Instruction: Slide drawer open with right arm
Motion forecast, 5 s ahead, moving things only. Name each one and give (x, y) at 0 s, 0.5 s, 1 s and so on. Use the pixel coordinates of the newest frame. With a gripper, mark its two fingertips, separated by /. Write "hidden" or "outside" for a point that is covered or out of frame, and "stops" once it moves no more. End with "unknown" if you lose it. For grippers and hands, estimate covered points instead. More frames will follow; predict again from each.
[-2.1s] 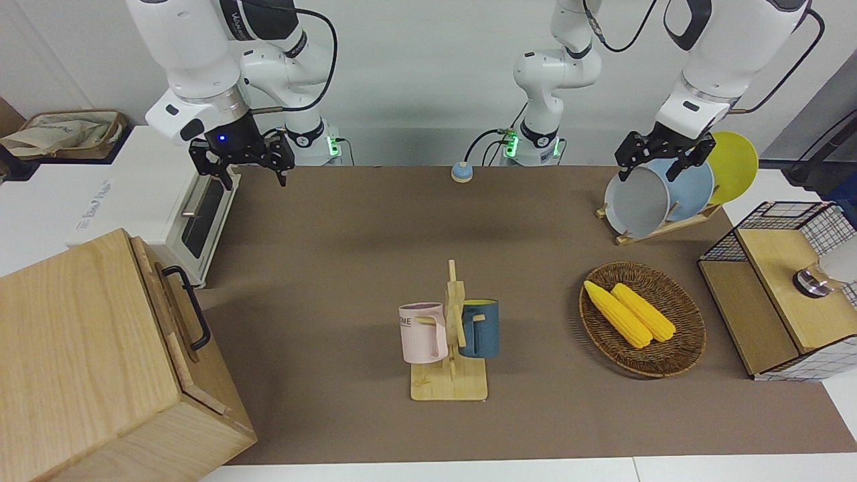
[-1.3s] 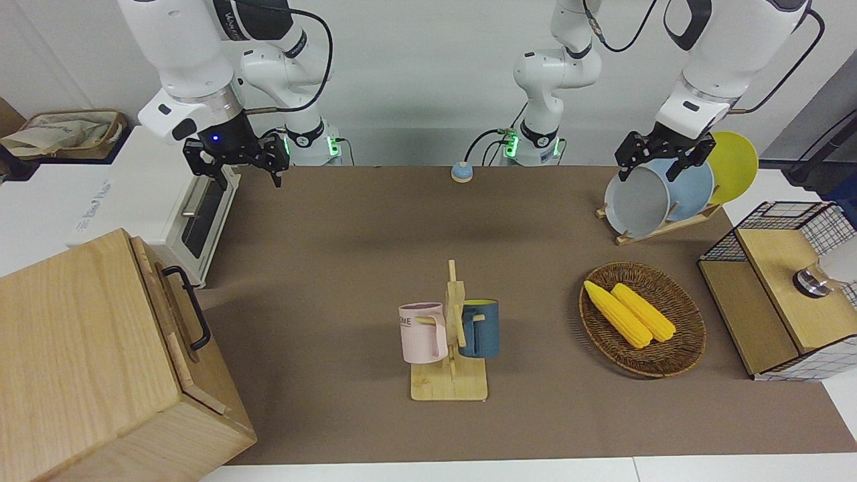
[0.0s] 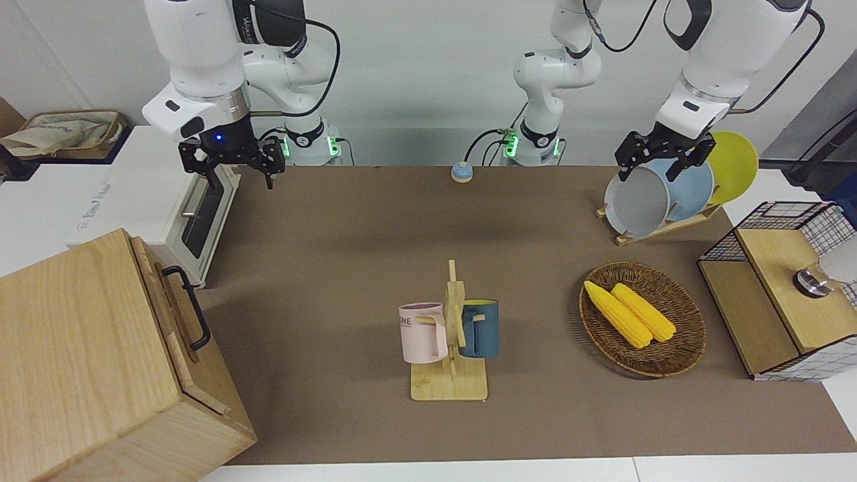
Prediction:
robot's right gripper: (214, 185)/(268, 187) (219, 189)/(271, 195) (217, 198)/(264, 209) (227, 219)/(264, 232) (227, 250)/(256, 265) (215, 270)/(243, 289) (186, 284)/(213, 304) (171, 292)/(199, 311) (174, 306)/(184, 312) (176, 306)/(181, 310) (201, 293)/(206, 297)

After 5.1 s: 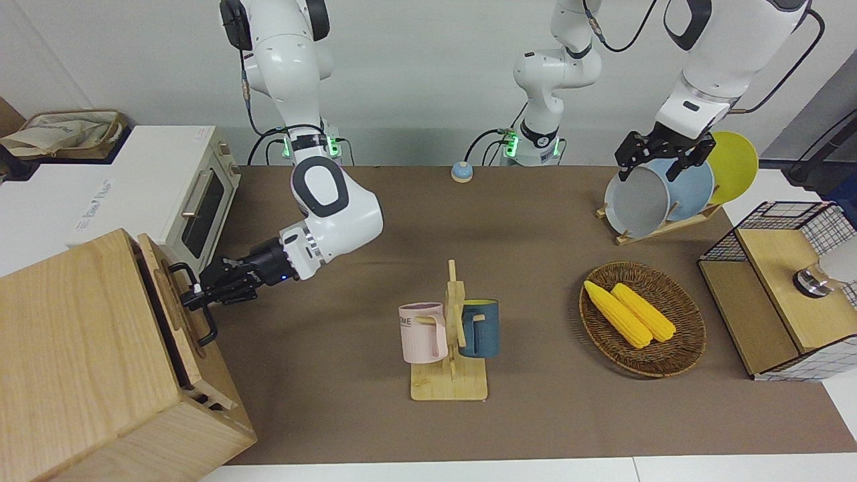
wooden drawer with black handle: (108, 357) (168, 328) (193, 315) (231, 295) (235, 293) stops
small green packet: hidden (210, 291) (235, 279) (274, 261) (278, 259) stops
robot's right gripper: (206, 290)/(211, 294) (251, 270)/(254, 274) (285, 253)/(287, 258) (309, 240)/(311, 245) (313, 239)/(315, 244) (317, 233)/(321, 245) (322, 224)/(330, 247) (338, 218)/(347, 241) (354, 210)/(363, 233) (364, 198)/(387, 217) (352, 186)/(386, 202)

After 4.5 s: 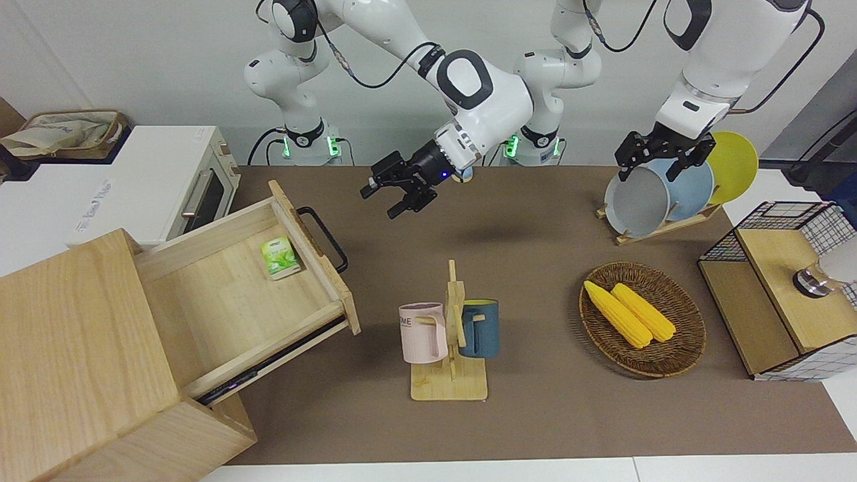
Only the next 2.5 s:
robot's right gripper: (364, 197)/(388, 216) (349, 185)/(384, 200) (318, 173)/(364, 183) (278, 171)/(328, 175) (236, 182)/(286, 183) (222, 192)/(272, 192)

